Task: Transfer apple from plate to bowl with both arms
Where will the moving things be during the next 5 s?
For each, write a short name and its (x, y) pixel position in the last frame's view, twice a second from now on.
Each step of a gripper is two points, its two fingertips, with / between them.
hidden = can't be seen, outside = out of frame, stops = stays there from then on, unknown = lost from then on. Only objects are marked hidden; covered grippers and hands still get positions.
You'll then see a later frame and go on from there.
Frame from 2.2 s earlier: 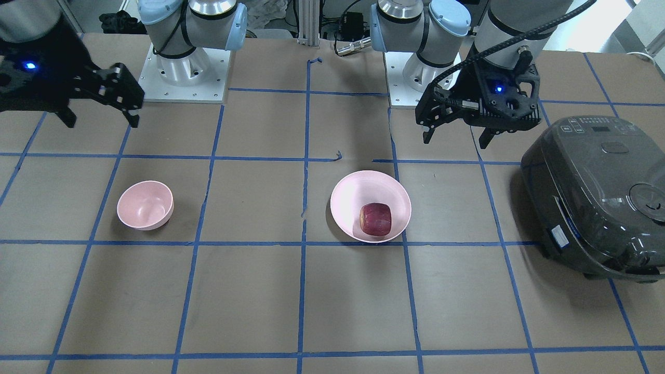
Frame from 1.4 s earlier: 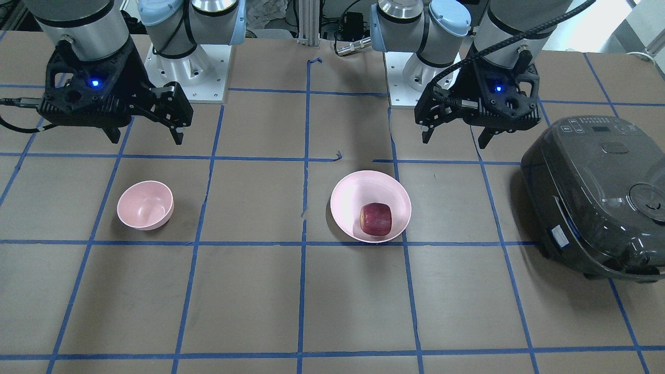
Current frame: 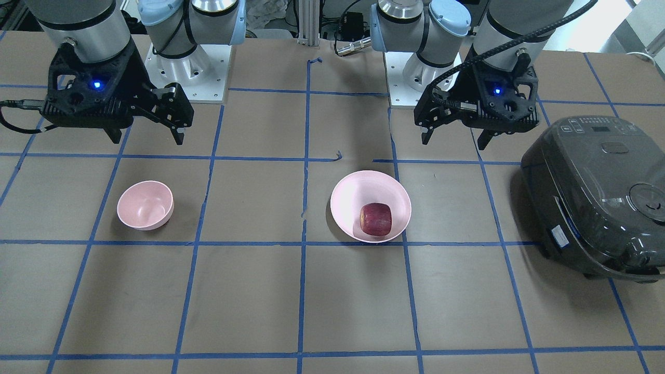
dark red apple: (375, 218) (375, 218) (375, 218) (375, 218) (375, 218) (375, 218) (372, 218) (353, 213) (334, 209) (316, 206) (316, 206)
small pink bowl: (144, 205) (144, 205) (144, 205) (144, 205) (144, 205) (144, 205) (146, 205) (157, 209) (167, 212) (180, 215) (215, 213)
robot's left gripper: (477, 146)/(426, 141) (478, 147)/(427, 144) (462, 180)/(415, 177) (422, 213)/(381, 212) (404, 225)/(366, 223) (391, 222)/(358, 219) (386, 223)/(360, 221) (361, 222)/(332, 218) (331, 210)/(301, 206) stops
robot's right gripper: (179, 140)/(122, 139) (179, 140)/(122, 139) (150, 148)/(93, 146) (64, 155)/(9, 153) (84, 177)/(36, 177) (120, 212)/(81, 213) (140, 216)/(106, 217) (138, 213)/(118, 213) (131, 211)/(128, 211) (165, 218)/(163, 218) (232, 210)/(230, 210)

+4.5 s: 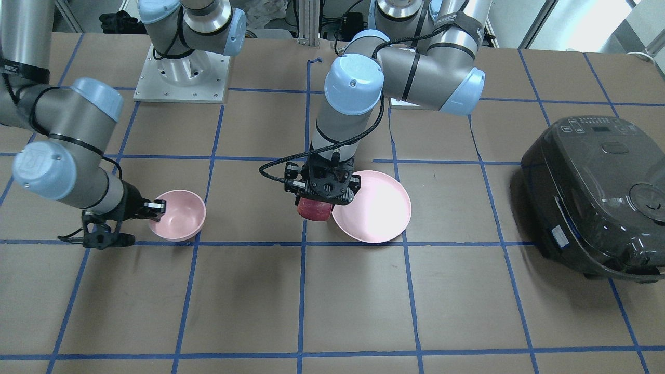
dark red apple: (316, 206) (316, 206) (316, 206) (303, 206) (286, 206) (271, 207) (259, 208) stops
small pink bowl: (177, 215) (212, 213) (248, 211) (256, 211) stops
robot's left gripper: (329, 208)/(299, 204) (330, 209)/(300, 203) (330, 208)/(301, 203) (326, 208)/(297, 205) (306, 208)/(277, 209) (282, 206)/(254, 209) (273, 204)/(245, 208) (269, 204)/(234, 207) (282, 208)/(242, 206) (351, 193)/(310, 183) (446, 163)/(398, 156)
robot's right gripper: (159, 217)/(156, 217) (230, 211)/(228, 211) (241, 207)/(234, 207) (244, 210)/(210, 210) (175, 218)/(134, 219) (141, 200)/(95, 201) (92, 148)/(33, 149) (114, 135)/(53, 138) (156, 134)/(97, 137) (158, 140)/(101, 141) (154, 150)/(96, 149)

